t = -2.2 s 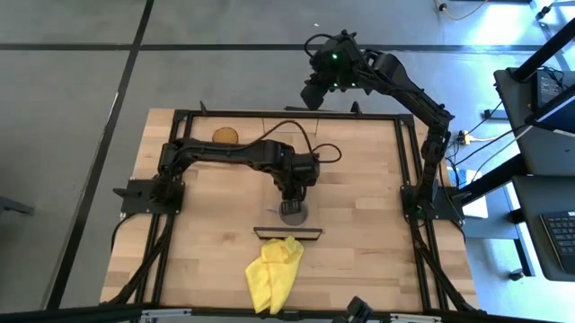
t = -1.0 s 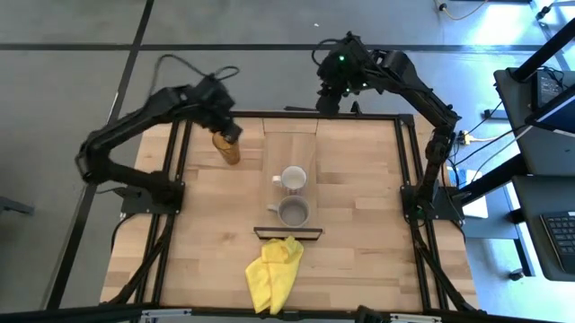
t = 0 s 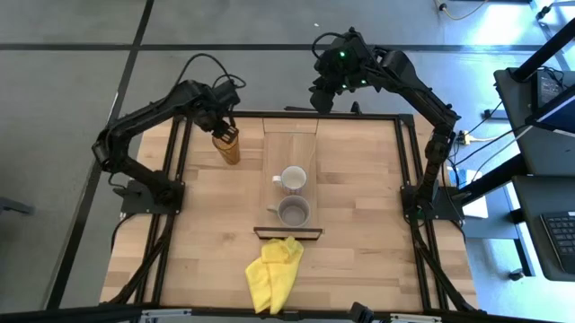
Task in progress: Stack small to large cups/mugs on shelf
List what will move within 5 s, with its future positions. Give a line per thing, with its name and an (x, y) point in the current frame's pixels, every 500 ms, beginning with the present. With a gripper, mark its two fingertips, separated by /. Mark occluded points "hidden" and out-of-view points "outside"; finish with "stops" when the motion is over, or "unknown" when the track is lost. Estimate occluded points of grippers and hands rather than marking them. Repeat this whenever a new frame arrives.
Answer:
amber plastic tumbler: (227, 145) (227, 145) (227, 145) (227, 145) (227, 148) (245, 143) (276, 134) (285, 135) (285, 140) stops
robot's left gripper: (213, 128)/(219, 132) (213, 132)/(219, 136) (213, 128)/(219, 132) (214, 140)/(219, 144) (219, 140)/(219, 140) (231, 124)/(231, 124) (269, 122)/(269, 122) (280, 125)/(281, 125) (282, 127)/(282, 127) stops
robot's right gripper: (309, 90)/(313, 84) (311, 93)/(315, 87) (311, 93)/(314, 87) (310, 91)/(313, 85) (308, 89)/(312, 83) (315, 77)/(320, 72) (340, 55)/(346, 54) (345, 56)/(351, 54) (343, 58)/(348, 56) (338, 63)/(344, 60) (338, 67)/(343, 64)

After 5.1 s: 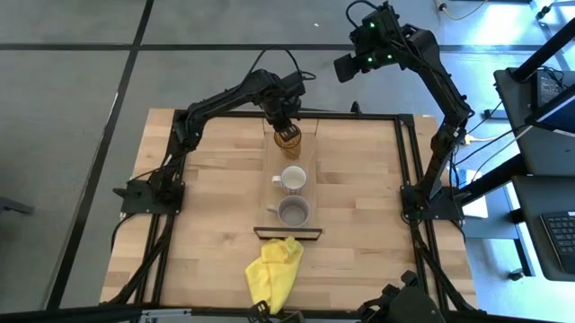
robot's left gripper: (283, 130)/(284, 131) (282, 135)/(283, 136) (286, 133)/(287, 134) (289, 134)/(290, 135) (290, 133)/(292, 136) (290, 124)/(292, 127) (280, 129)/(281, 133) (279, 132)/(281, 135) (278, 121)/(280, 124) (270, 115)/(272, 118) (270, 114)/(272, 118)
robot's right gripper: (338, 67)/(343, 65) (338, 68)/(343, 65) (339, 67)/(344, 64) (339, 67)/(345, 64) (339, 66)/(344, 64) (339, 66)/(344, 64) (339, 68)/(345, 65) (344, 84)/(349, 81) (317, 125)/(320, 121) (310, 167)/(313, 163) (300, 165)/(303, 161)

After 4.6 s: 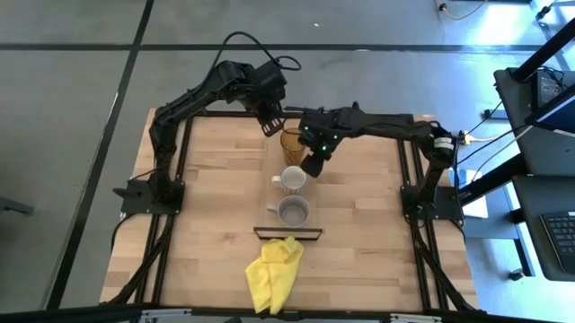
robot's left gripper: (270, 114)/(272, 118) (270, 114)/(272, 118) (272, 129)/(274, 132) (265, 120)/(267, 124) (266, 110)/(267, 114) (251, 111)/(252, 115) (213, 141)/(212, 145) (203, 145)/(203, 149) (217, 155)/(218, 158) (222, 167)/(223, 170) (222, 168)/(223, 170)
robot's right gripper: (308, 170)/(311, 166) (299, 164)/(302, 159) (297, 159)/(301, 154) (297, 157)/(300, 153) (292, 144)/(294, 139) (346, 97)/(347, 89) (350, 130)/(349, 121) (374, 138)/(375, 130) (379, 157)/(378, 150) (362, 164)/(363, 158) (362, 165)/(363, 159)

